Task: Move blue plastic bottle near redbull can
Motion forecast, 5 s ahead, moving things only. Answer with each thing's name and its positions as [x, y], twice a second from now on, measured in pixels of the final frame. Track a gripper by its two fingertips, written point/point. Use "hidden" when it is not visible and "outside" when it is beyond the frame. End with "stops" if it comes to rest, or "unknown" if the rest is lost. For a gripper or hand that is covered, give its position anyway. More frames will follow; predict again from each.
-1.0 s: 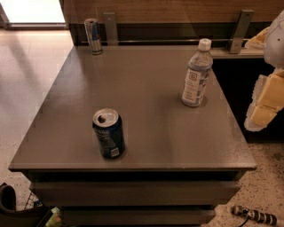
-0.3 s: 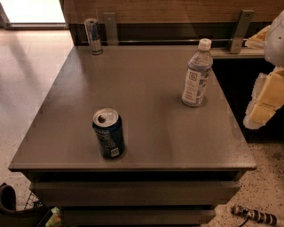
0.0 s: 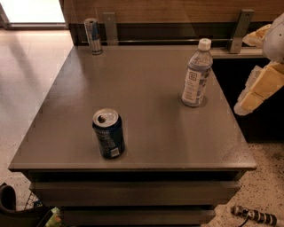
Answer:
clear plastic bottle with white cap: [197, 74] [197, 74] [197, 74] [197, 74] [197, 74] [197, 74] [196, 72] [194, 71] [193, 66] [180, 24] [156, 8]
robot gripper: [238, 110]/[244, 40] [223, 93]/[239, 37] [213, 88]/[231, 40] [201, 94]/[221, 52] [191, 91]/[212, 55] [185, 85]/[204, 58] [185, 78]/[201, 64] [184, 76]/[199, 62] [183, 72]/[198, 57] [170, 24]/[183, 14] [146, 5]/[158, 0]

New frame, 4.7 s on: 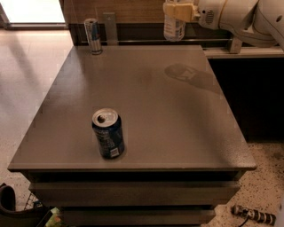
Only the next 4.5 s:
clear plastic bottle with white cap: [175, 10] [147, 7] [127, 12] [122, 14] [118, 18] [117, 24] [117, 29] [116, 32] stops
robot gripper: [165, 8]/[177, 0] [137, 4]/[149, 0] [116, 9]/[128, 1] [112, 12]/[124, 4] [109, 17]/[121, 9] [108, 25]/[120, 16] [107, 30]/[120, 21] [107, 33]/[119, 24] stops

